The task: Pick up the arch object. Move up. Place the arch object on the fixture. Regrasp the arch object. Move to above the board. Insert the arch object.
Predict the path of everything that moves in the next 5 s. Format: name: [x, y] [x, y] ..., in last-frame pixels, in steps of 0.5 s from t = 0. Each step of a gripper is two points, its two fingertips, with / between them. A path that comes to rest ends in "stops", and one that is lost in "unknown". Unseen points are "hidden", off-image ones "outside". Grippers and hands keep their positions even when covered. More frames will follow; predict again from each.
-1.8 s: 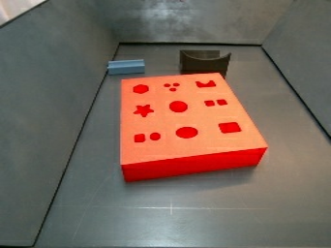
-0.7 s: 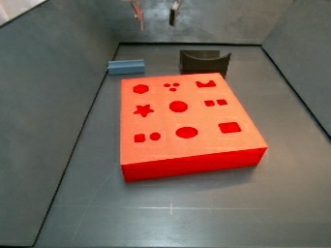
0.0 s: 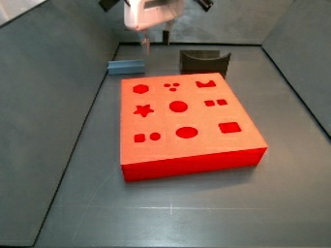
blue arch block: [126, 67] [126, 67] [126, 67] [126, 67] [126, 67] [126, 67] [127, 66] [127, 64] [128, 62] [132, 60] [130, 44]
gripper: [166, 45]/[149, 53] [164, 51]/[148, 60] [148, 57]/[131, 67] [147, 57]/[130, 67] [143, 59]/[126, 69] [145, 63]/[129, 73] [143, 63]/[127, 73] [139, 64]/[132, 69] [140, 62]/[133, 67] [143, 59]/[136, 63] [141, 43]/[133, 47]

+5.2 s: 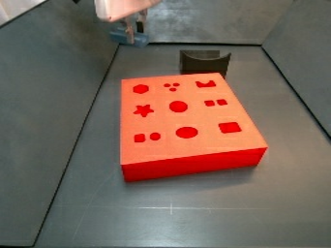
blue arch block: [129, 38] [128, 22] [126, 4] hidden hidden hidden [203, 4] [207, 7] [208, 16] [206, 40] [205, 51]
gripper: [142, 39]/[133, 43] [141, 22]/[132, 26] [139, 3]/[130, 7] outside outside outside [209, 5]/[193, 6] [220, 7]/[203, 8] [219, 12]/[203, 13] [215, 42]/[201, 42] [214, 56]/[201, 56]

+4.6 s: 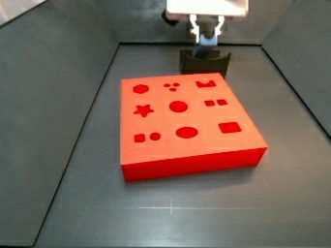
blue arch block: [205, 46] [205, 52] [205, 56] stops
gripper: [215, 47]/[200, 47] [214, 56]/[201, 56] [224, 53]/[193, 52] [230, 28]/[197, 28] [235, 11]/[199, 9] [238, 2]/outside [236, 2]/outside [234, 0]/outside outside outside outside

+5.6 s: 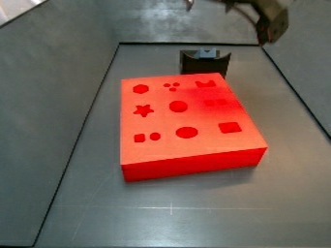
blue arch block: [205, 56] [205, 56] [205, 56] hidden hidden [191, 21] [185, 1] hidden hidden hidden hidden
gripper: [224, 14]/[190, 12] [220, 36]/[188, 36] [217, 54]/[188, 54] [218, 56]/[189, 56] [205, 45]/[191, 45] [198, 24]/[183, 24] outside outside outside outside outside

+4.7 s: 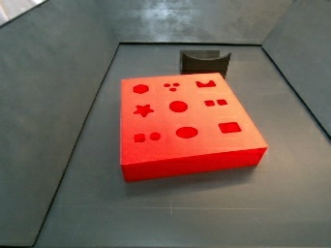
blue arch block: hidden hidden [158, 0] [165, 1] [184, 0] [198, 19] [206, 37] [208, 55] [207, 61] stops
gripper: outside outside outside outside outside [213, 5]/[192, 4] [220, 38]/[201, 38] [218, 53]/[200, 54] [216, 55]/[199, 56] [216, 57]/[199, 58] [219, 57]/[201, 58]

